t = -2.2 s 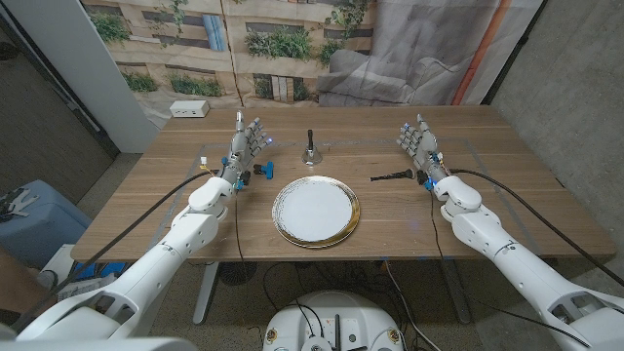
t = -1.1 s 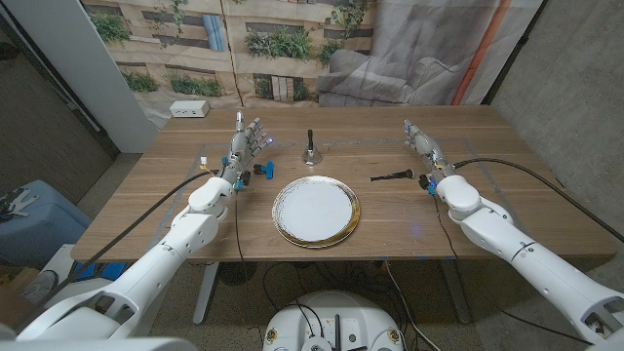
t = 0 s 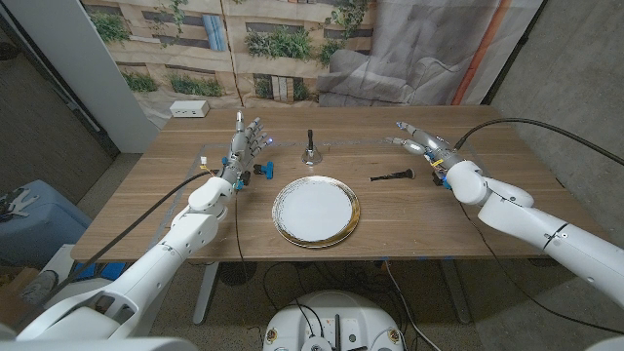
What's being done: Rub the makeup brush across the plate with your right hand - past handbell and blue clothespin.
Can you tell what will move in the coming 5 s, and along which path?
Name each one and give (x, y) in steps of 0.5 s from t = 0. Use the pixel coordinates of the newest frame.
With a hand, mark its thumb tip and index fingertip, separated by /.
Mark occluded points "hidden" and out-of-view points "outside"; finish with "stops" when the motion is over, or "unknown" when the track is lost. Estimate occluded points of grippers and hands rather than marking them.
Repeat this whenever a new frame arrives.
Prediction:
right robot hand: (387, 139)/(397, 123) (385, 152)/(392, 129) (389, 161)/(388, 137) (389, 169)/(386, 143) (389, 176)/(384, 149) (394, 181)/(388, 156) (397, 183)/(389, 163) (396, 182)/(389, 166) (396, 182)/(390, 169) (397, 181)/(391, 172) (396, 180)/(393, 173)

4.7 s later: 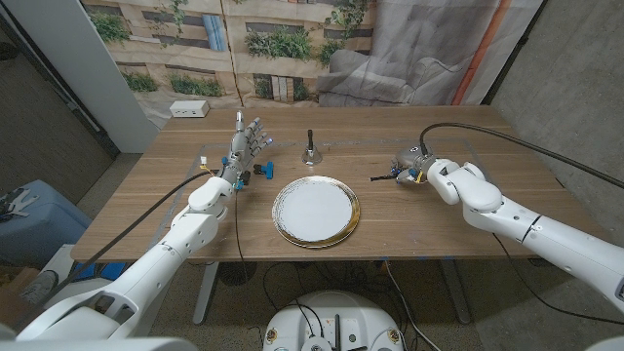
black makeup brush: (394, 176) (394, 176) (394, 176) (392, 175) (390, 169) (388, 162) (382, 158) (376, 155) (367, 154) (358, 154) (348, 156)
right robot hand: (397, 180)/(392, 173) (396, 179)/(393, 174) (396, 178)/(393, 174) (395, 177)/(393, 171) (394, 172)/(392, 166) (393, 166)/(390, 160) (386, 163)/(385, 157) (377, 161)/(378, 155) (367, 161)/(369, 154) (357, 162)/(360, 155) (347, 163)/(350, 157)

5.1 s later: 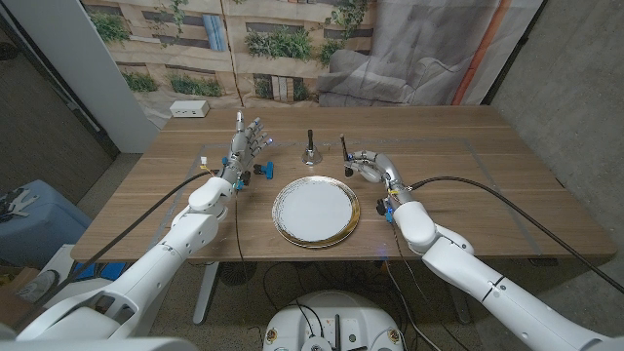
black makeup brush: (346, 157) (339, 162) (334, 169) (328, 175) (323, 177) (321, 177) (322, 177) (323, 177) stops
right robot hand: (345, 164)/(348, 157) (338, 170)/(342, 163) (334, 176)/(337, 170) (327, 181)/(331, 175) (322, 182)/(326, 176) (319, 183)/(323, 176) (320, 183)/(324, 176) (321, 182)/(325, 176) stops

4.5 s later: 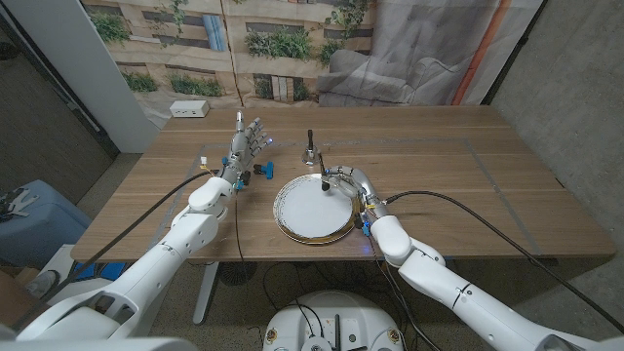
black makeup brush: (324, 174) (326, 174) (328, 174) (330, 175) (332, 177) (335, 178) (338, 180) (338, 181) (340, 184) stops
right robot hand: (322, 178)/(326, 173) (324, 179)/(328, 173) (327, 180)/(330, 174) (329, 180)/(332, 175) (332, 182)/(335, 176) (334, 183)/(337, 177) (336, 184)/(340, 178) (336, 186)/(340, 180) (339, 189)/(343, 183) (341, 191)/(344, 186) (342, 193)/(346, 187)

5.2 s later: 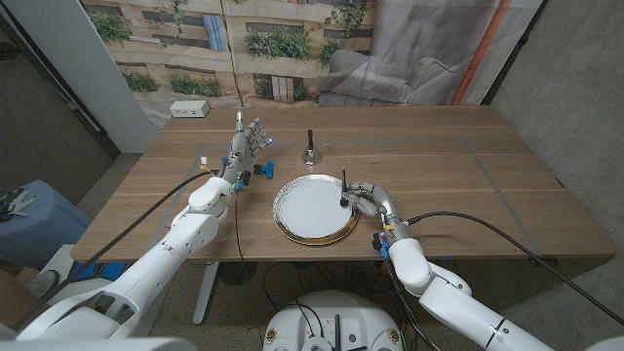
black makeup brush: (344, 188) (345, 189) (346, 189) (342, 187) (339, 185) (337, 183) (335, 181) (333, 179) (331, 176) (331, 171) (334, 166)
right robot hand: (342, 194)/(346, 188) (343, 195)/(347, 189) (344, 195)/(347, 189) (340, 192)/(344, 186) (337, 189)/(342, 183) (335, 187)/(340, 181) (333, 186)/(338, 180) (331, 184)/(336, 178) (330, 181)/(334, 175) (330, 176)/(334, 170) (332, 171)/(337, 165)

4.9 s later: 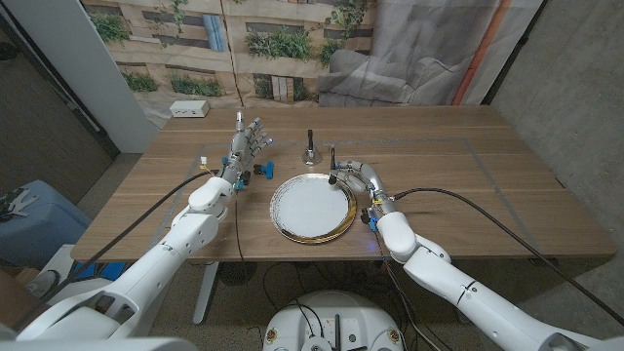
black makeup brush: (332, 167) (341, 161) (349, 156) (359, 151) (368, 149) (372, 151) (375, 155) (377, 157) (377, 163) (376, 168) (376, 172)
right robot hand: (331, 172)/(335, 166) (339, 167)/(344, 161) (348, 163)/(352, 156) (358, 157)/(362, 151) (368, 155)/(372, 149) (376, 157)/(376, 150) (380, 159)/(377, 152) (380, 160)/(377, 154) (380, 166)/(377, 159) (379, 171)/(376, 165) (377, 176)/(375, 169)

